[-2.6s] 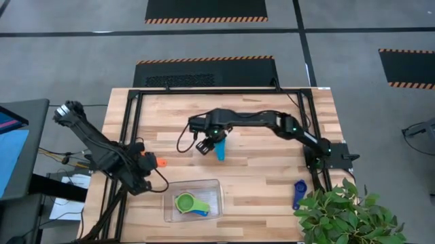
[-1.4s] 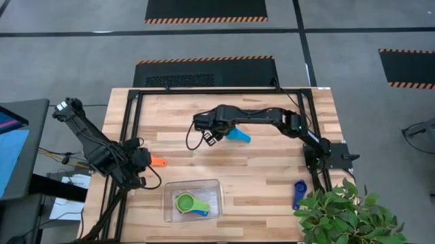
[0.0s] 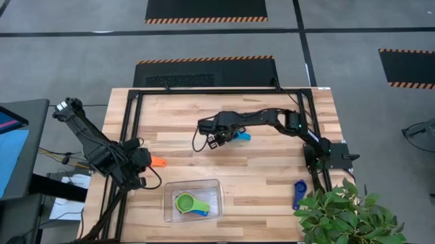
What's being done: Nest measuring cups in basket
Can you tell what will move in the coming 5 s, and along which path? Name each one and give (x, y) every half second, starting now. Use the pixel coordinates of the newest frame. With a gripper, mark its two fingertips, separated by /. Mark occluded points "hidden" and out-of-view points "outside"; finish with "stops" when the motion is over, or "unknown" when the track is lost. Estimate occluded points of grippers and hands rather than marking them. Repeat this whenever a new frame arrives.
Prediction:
light blue measuring cup: (235, 134) (227, 139) (222, 144) hidden (191, 202) stops
robot's left gripper: (150, 164)/(150, 164) (151, 165)/(151, 165) (151, 165)/(151, 165) (149, 163)/(149, 163) (149, 163)/(149, 163) (149, 163)/(149, 163) (149, 163)/(149, 163) (149, 163)/(149, 163) (140, 166)/(140, 166) (140, 166)/(140, 167) (154, 154)/(157, 160)
robot's right gripper: (223, 141)/(230, 138) (223, 140)/(225, 139) (203, 150)/(203, 150) (179, 196)/(179, 196) (176, 200)/(176, 200) (174, 202)/(174, 202) (173, 204)/(176, 204) (172, 202)/(177, 202) (148, 197)/(150, 196) (170, 168)/(171, 163) (239, 139)/(243, 134)

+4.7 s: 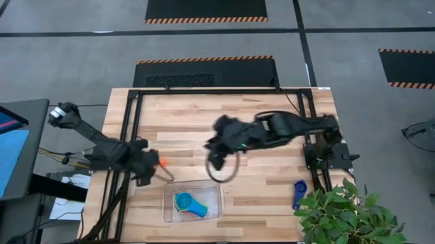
orange measuring cup: (152, 161) (151, 161) (150, 161) hidden hidden (185, 176) (190, 204) stops
robot's left gripper: (150, 164)/(150, 167) (150, 154)/(154, 161) (146, 163)/(150, 170) (146, 164)/(148, 168) (180, 162)/(180, 162) (178, 183)/(178, 183) (184, 209)/(184, 209) (186, 206)/(185, 211) (176, 175)/(175, 181) (164, 171)/(163, 177) (162, 170)/(161, 176)
robot's right gripper: (200, 150)/(203, 146) (244, 142)/(248, 137) (248, 143)/(251, 137) (248, 144)/(251, 139) (248, 146)/(251, 140) (249, 154)/(252, 148) (249, 154)/(252, 148) (251, 159)/(253, 153) (253, 167)/(256, 162) (282, 178)/(287, 176) (287, 189)/(299, 187)

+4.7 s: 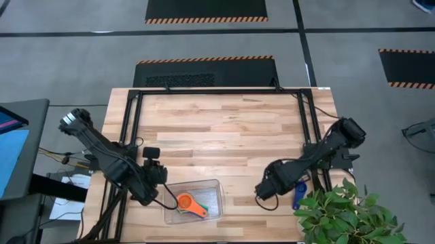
dark blue measuring cup: (299, 194) (299, 194) (299, 194) (299, 194) (298, 195) hidden hidden (187, 179) (189, 196) (190, 202) (190, 203)
robot's left gripper: (162, 170)/(161, 176) (162, 170)/(161, 176) (162, 170)/(161, 176) (160, 172)/(159, 178) (160, 172)/(159, 178) (155, 169)/(154, 175) (149, 171)/(148, 177) stops
robot's right gripper: (284, 186)/(290, 183) (286, 191)/(299, 189) (291, 190)/(302, 190) (291, 189)/(301, 189) (291, 188)/(291, 188) (244, 161)/(245, 161) (193, 154)/(193, 154) (181, 183)/(181, 183) (184, 199)/(184, 199) (186, 205)/(186, 205) (185, 209)/(185, 208)

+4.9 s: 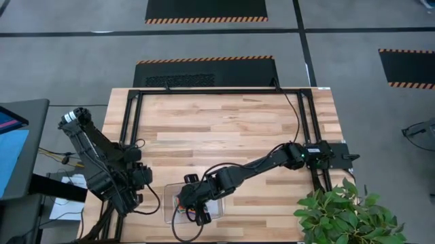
robot's left gripper: (147, 170)/(147, 177) (147, 170)/(147, 177) (147, 171)/(147, 177) (147, 171)/(147, 177) (140, 179)/(141, 185) (151, 185)/(151, 192) (158, 188)/(155, 194) (168, 160)/(166, 165) (173, 149)/(172, 153) (172, 143)/(172, 148) (172, 143)/(172, 147)
robot's right gripper: (185, 209)/(185, 208) (184, 210)/(184, 208) (183, 210)/(182, 206) (183, 208)/(183, 203) (183, 195)/(184, 191) (200, 196)/(200, 191) (231, 197)/(229, 192) (269, 171)/(267, 167) (282, 156)/(280, 152) (275, 154)/(274, 151) (274, 153)/(273, 149)

